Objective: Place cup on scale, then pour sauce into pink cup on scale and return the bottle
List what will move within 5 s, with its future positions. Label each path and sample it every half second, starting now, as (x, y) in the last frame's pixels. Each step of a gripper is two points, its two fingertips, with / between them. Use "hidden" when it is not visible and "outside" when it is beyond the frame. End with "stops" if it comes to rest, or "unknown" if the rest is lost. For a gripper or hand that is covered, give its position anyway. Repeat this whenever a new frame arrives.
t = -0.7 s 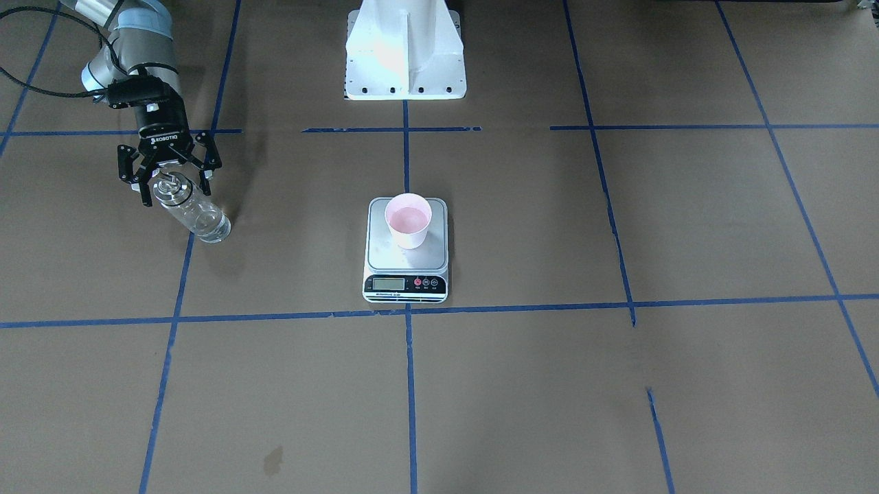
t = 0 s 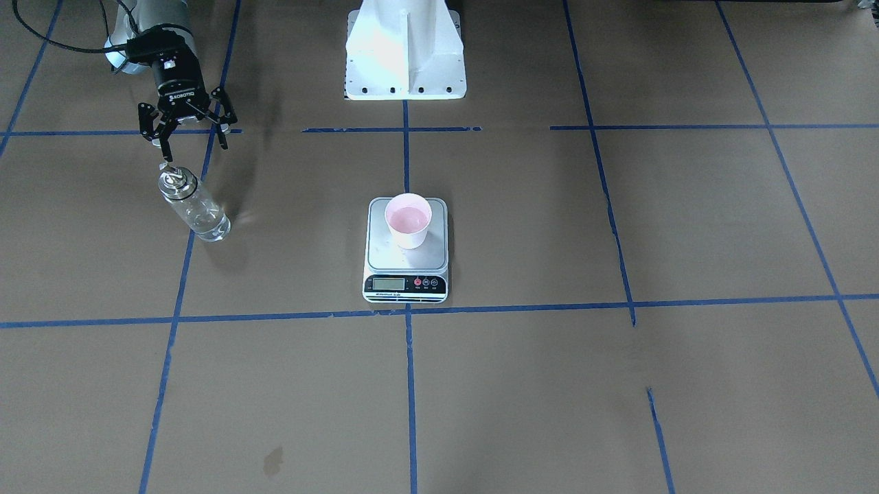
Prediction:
robot's right gripper: (222, 148)/(171, 160) (190, 138)/(139, 153) (160, 156)/(108, 174) (87, 206)/(29, 225) outside outside outside outside outside outside outside

